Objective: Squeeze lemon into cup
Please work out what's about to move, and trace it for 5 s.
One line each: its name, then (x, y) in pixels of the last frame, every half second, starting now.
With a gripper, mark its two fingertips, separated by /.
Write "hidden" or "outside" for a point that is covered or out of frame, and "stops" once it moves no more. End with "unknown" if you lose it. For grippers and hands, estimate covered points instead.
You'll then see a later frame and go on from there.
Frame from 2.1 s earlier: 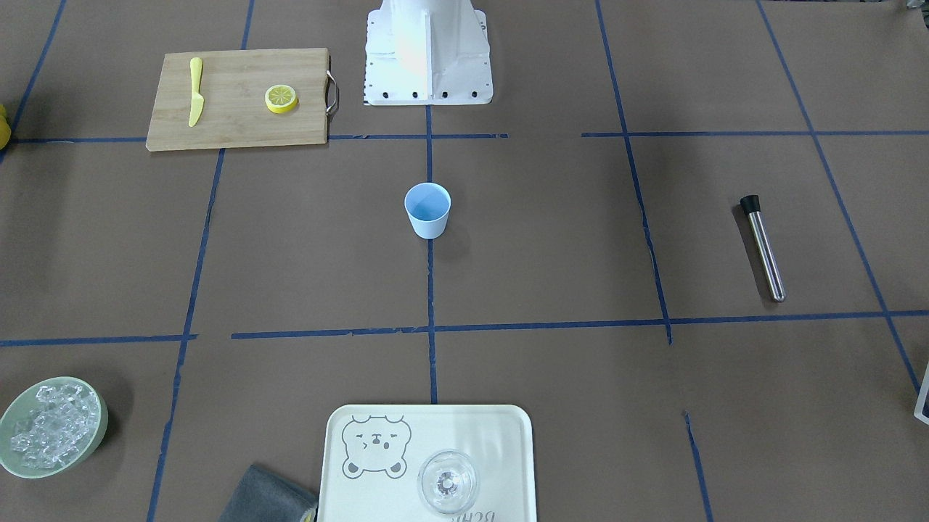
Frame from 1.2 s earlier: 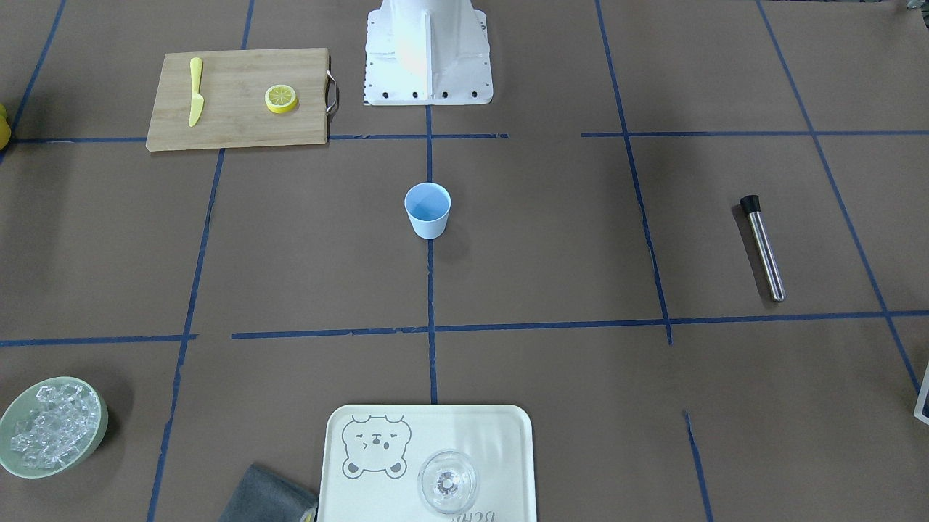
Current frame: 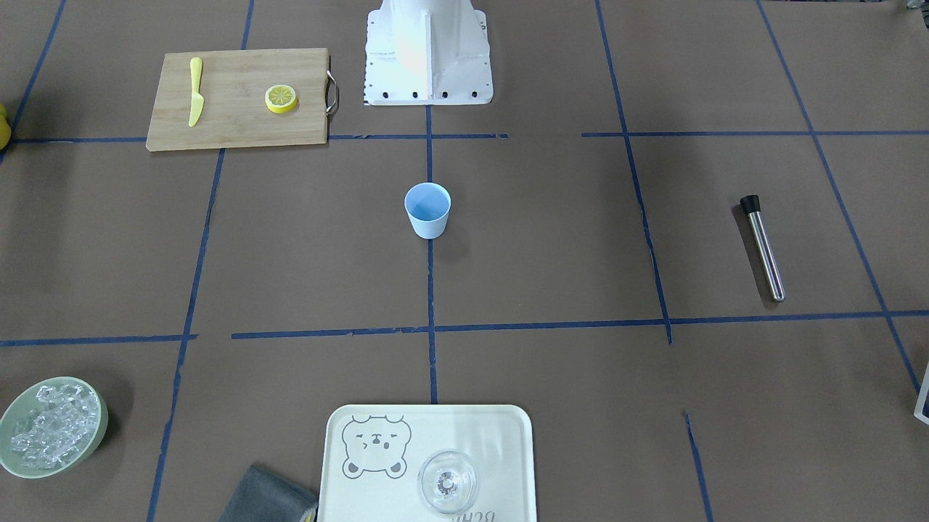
robot's right gripper: outside (9, 181)/outside (177, 161)/(129, 170) (268, 111)/(223, 116) (293, 82)/(250, 86) (299, 92)/(258, 94) (297, 99)/(256, 100) (298, 100)/(257, 100) (298, 100)/(257, 101) (294, 103)/(264, 103) (292, 103)/(265, 104)

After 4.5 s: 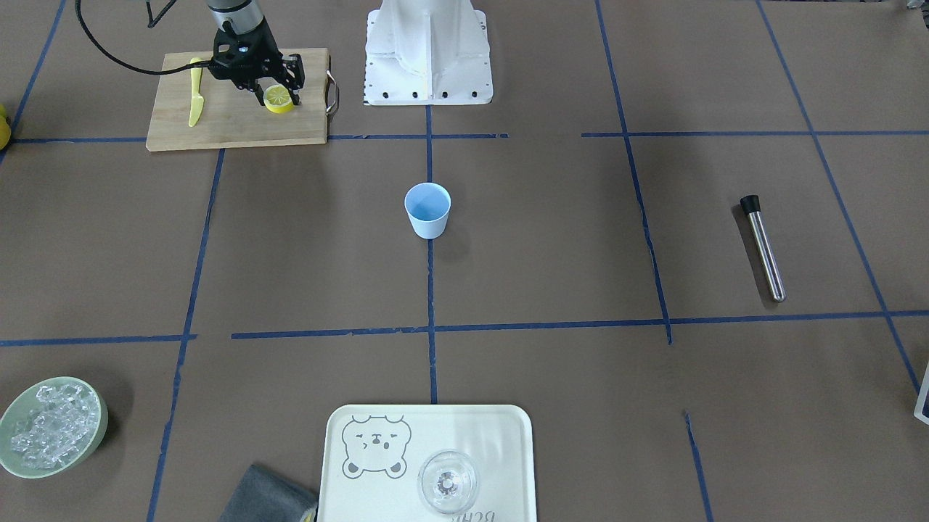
yellow lemon slice: (277, 96) (276, 96) (275, 96) (281, 98) (293, 104) (306, 109) (332, 124) (375, 150) (412, 174) (424, 185) (427, 200)
robot's right gripper: (294, 103)/(264, 103) (292, 103)/(265, 104) (290, 103)/(264, 103) (291, 99)/(264, 100) (294, 97)/(266, 97) (310, 107)/(282, 107) (355, 131)/(326, 129) (399, 164)/(369, 160) (432, 184)/(401, 179) (443, 196)/(411, 190) (443, 200)/(410, 194)

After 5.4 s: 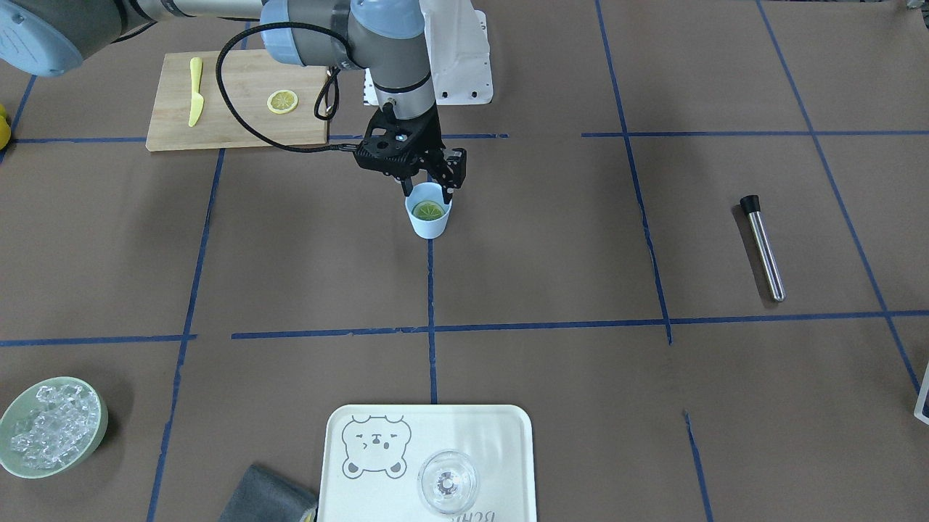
steel muddler with black tip: (764, 248) (764, 248) (764, 248) (764, 248) (764, 248) (763, 248) (760, 247) (756, 246) (752, 246) (658, 219) (564, 192)
robot's left gripper: outside outside (881, 217)/(831, 197) (818, 248)/(771, 236) (807, 271)/(762, 267) (785, 269)/(745, 266) (765, 266)/(738, 264) (762, 265)/(742, 263) (756, 264)/(741, 262) (729, 244)/(713, 239) (613, 213)/(597, 203)
robot's right gripper: (445, 200)/(408, 193) (437, 193)/(395, 186) (370, 182)/(320, 176) (307, 180)/(255, 174) (300, 177)/(249, 172) (300, 177)/(249, 171) (301, 176)/(249, 171) (302, 176)/(250, 171) (301, 176)/(249, 171) (288, 176)/(237, 170) (267, 181)/(216, 173)

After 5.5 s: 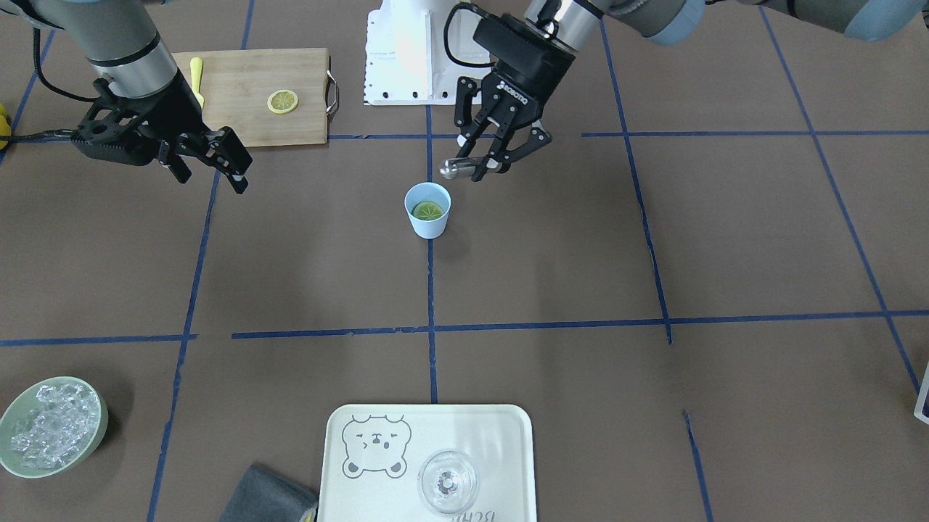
steel muddler with black tip: (472, 165) (443, 167) (417, 169) (418, 178) (419, 187) (416, 185) (404, 162) (426, 163) (495, 199) (565, 227) (635, 225)
robot's left gripper: (471, 181)/(455, 169) (415, 168)/(398, 157) (414, 176)/(398, 166) (418, 191)/(402, 182) (418, 201)/(404, 193) (411, 197)/(397, 189) (391, 167)/(376, 159) (402, 153)/(383, 144) (474, 210)/(453, 203) (583, 243)/(565, 234) (705, 243)/(688, 243)
robot's right gripper: (241, 190)/(189, 180) (187, 192)/(132, 183) (168, 190)/(112, 182) (166, 187)/(110, 179) (167, 187)/(111, 179) (167, 187)/(111, 180) (168, 187)/(112, 180) (167, 188)/(111, 180) (164, 190)/(107, 183) (135, 194)/(76, 189) (106, 196)/(44, 190)

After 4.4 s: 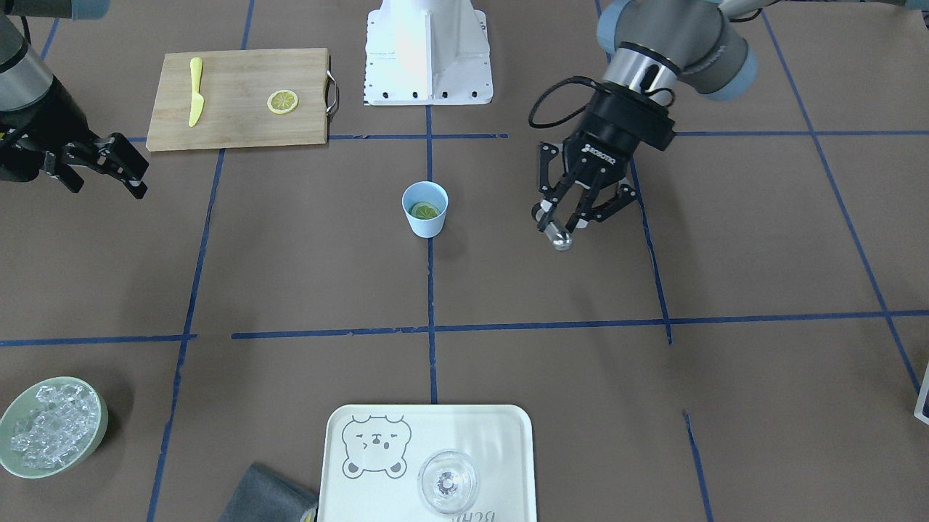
steel muddler with black tip: (550, 228) (620, 226) (690, 223) (743, 222) (746, 224) (749, 226) stops
robot's left gripper: (553, 242)/(534, 232) (688, 243)/(671, 241) (735, 242)/(718, 242) (750, 241)/(734, 240) (758, 244)/(742, 245) (758, 245)/(743, 246) (755, 243)/(740, 244) stops
robot's right gripper: (143, 194)/(84, 188) (110, 196)/(48, 190) (103, 193)/(42, 188) stops

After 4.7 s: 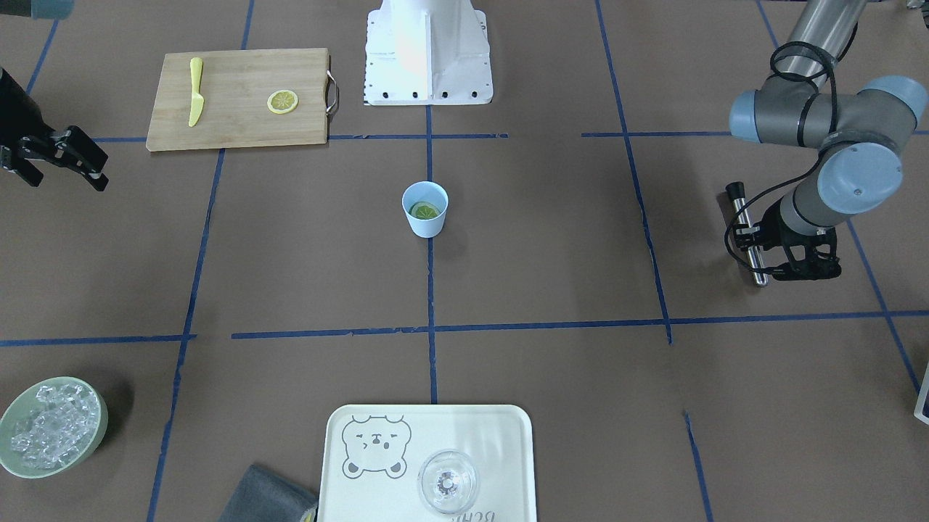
robot's left gripper: (756, 245)/(738, 246) (762, 245)/(733, 246) (791, 247)/(759, 245) outside/(890, 224) outside outside outside outside outside outside outside
robot's right gripper: (103, 186)/(42, 182) (101, 185)/(41, 181) (58, 182)/outside outside outside outside outside stops

